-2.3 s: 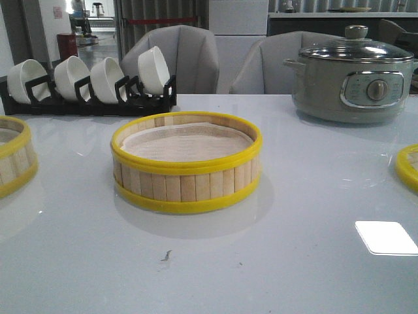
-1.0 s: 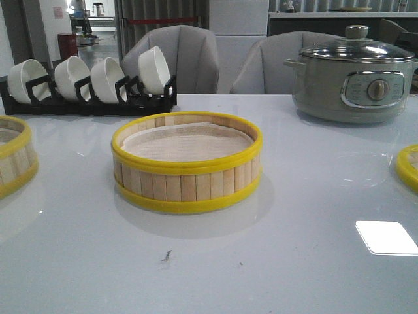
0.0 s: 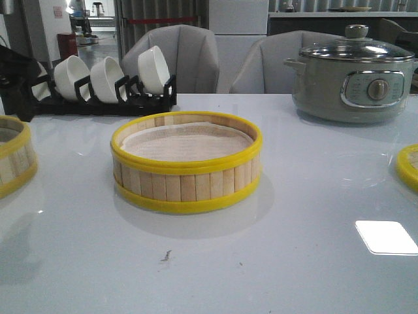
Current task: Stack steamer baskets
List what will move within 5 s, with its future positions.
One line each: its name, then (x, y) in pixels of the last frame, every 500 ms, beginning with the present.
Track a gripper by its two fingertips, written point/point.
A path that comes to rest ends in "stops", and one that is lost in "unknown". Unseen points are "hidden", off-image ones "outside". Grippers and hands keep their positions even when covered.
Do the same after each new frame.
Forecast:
bamboo steamer basket with yellow rims: (14, 157) (14, 157) (14, 157) (38, 142) (98, 102) (143, 84) (162, 101) (181, 117) (185, 121) stops
left gripper: (0, 108)/(27, 121) (2, 133)/(43, 147) (9, 148)/(39, 159) (52, 137)/(65, 143) (138, 89)/(154, 97) (200, 67)/(217, 77) (222, 89)/(239, 98) (243, 110)/(261, 119) (243, 110)/(267, 119) (223, 67)/(245, 74) (204, 24)/(222, 27)

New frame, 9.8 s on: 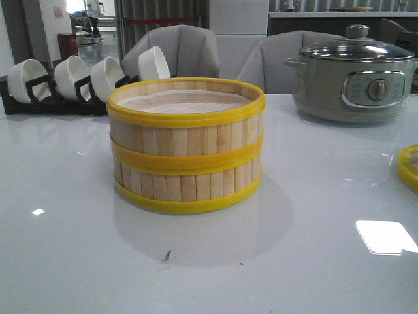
woven steamer lid with yellow rim: (409, 167) (409, 167) (408, 168) (387, 138) (337, 57) (226, 43) (196, 86) (186, 85) (181, 86) (182, 87) (185, 89)
right gripper: outside outside outside outside outside (215, 16)/(234, 14) (188, 61)/(207, 59) (179, 60)/(198, 58) (173, 61)/(192, 59) (174, 62)/(193, 60) (176, 64)/(195, 62)

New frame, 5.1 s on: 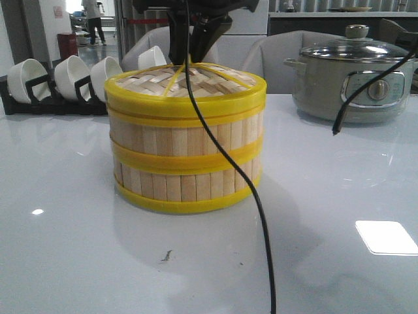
right gripper: (177, 64)/(196, 62) (177, 68)/(195, 66) (178, 39)/(207, 36) (179, 21)/(215, 18) outside outside outside outside outside outside outside

